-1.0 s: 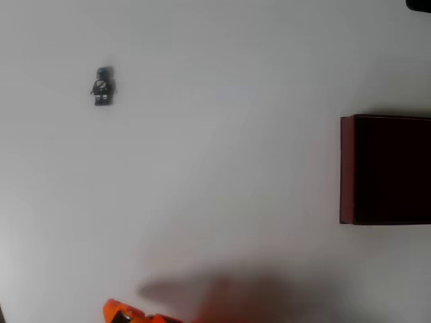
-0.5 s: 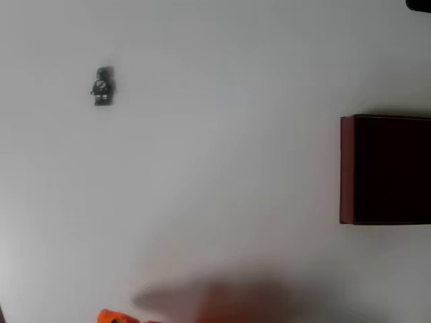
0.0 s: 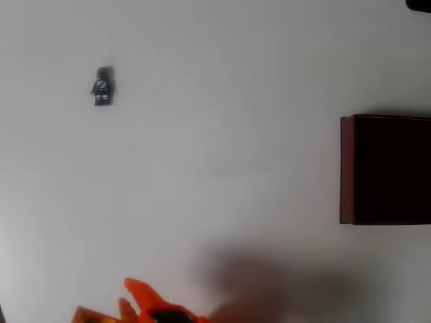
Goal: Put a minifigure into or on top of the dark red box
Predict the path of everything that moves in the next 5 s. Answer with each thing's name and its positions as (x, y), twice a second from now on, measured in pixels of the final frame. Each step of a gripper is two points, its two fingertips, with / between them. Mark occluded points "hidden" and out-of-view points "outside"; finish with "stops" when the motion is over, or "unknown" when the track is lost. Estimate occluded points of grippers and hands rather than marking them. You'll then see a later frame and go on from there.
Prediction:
gripper: (120, 299)/(122, 286) (86, 269)/(107, 254) (95, 214)/(123, 210) (82, 182)/(110, 184) (82, 152)/(109, 151) (78, 133)/(104, 132) (85, 125)/(111, 123) (82, 112)/(107, 109) (87, 101)/(111, 97) (91, 99)/(112, 97) (86, 97)/(94, 96)

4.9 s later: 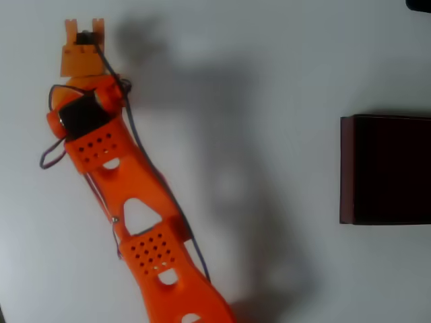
gripper: (86, 97)/(97, 96) (89, 100)/(96, 99) (128, 71)/(134, 65) (311, 209)/(320, 205) (394, 216)/(403, 215) (408, 204)/(416, 202) (390, 185)/(401, 182) (376, 186)/(397, 178) (232, 222)/(232, 222) (148, 260)/(148, 260) (137, 271)/(137, 271)

